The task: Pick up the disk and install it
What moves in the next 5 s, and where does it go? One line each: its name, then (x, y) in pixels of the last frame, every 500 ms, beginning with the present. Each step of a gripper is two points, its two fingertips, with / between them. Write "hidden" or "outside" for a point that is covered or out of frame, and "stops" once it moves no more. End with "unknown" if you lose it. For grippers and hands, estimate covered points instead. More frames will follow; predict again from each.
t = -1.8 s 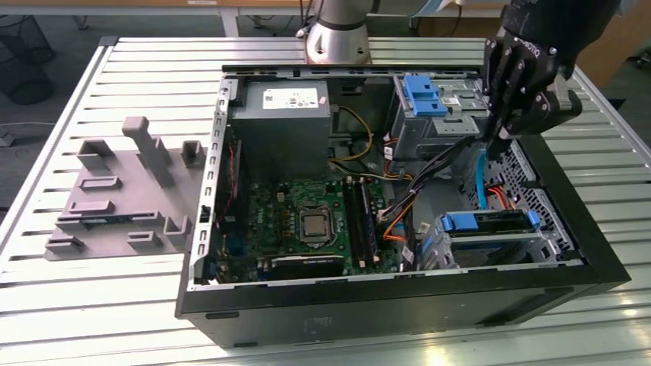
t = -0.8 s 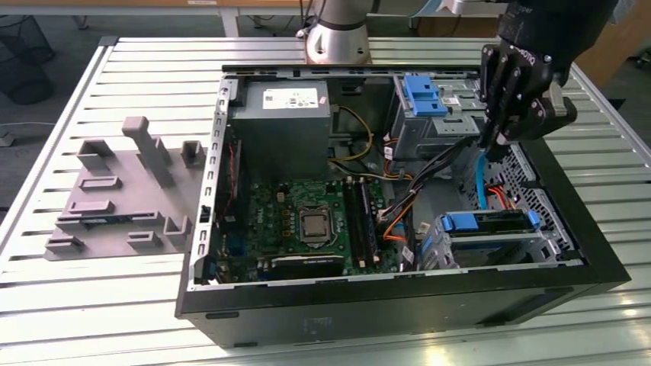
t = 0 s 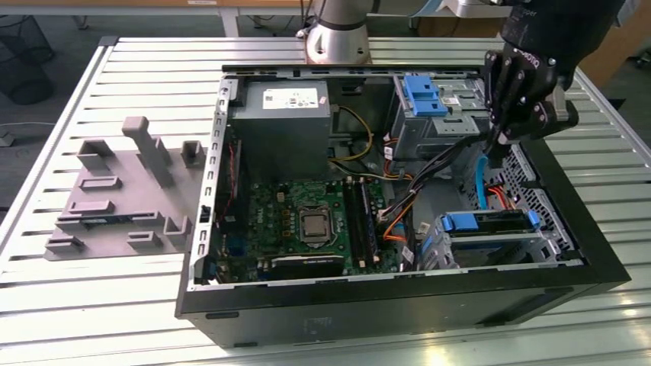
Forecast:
gripper: (494, 154)/(495, 155) (493, 154)/(495, 157) (492, 157)/(495, 162) (493, 162)/(496, 167) (492, 165)/(498, 174) (494, 168)/(497, 172) (494, 170)/(496, 174) (495, 179)/(497, 183) (496, 183)/(498, 187) (497, 187)/(500, 191) (498, 193)/(500, 197)

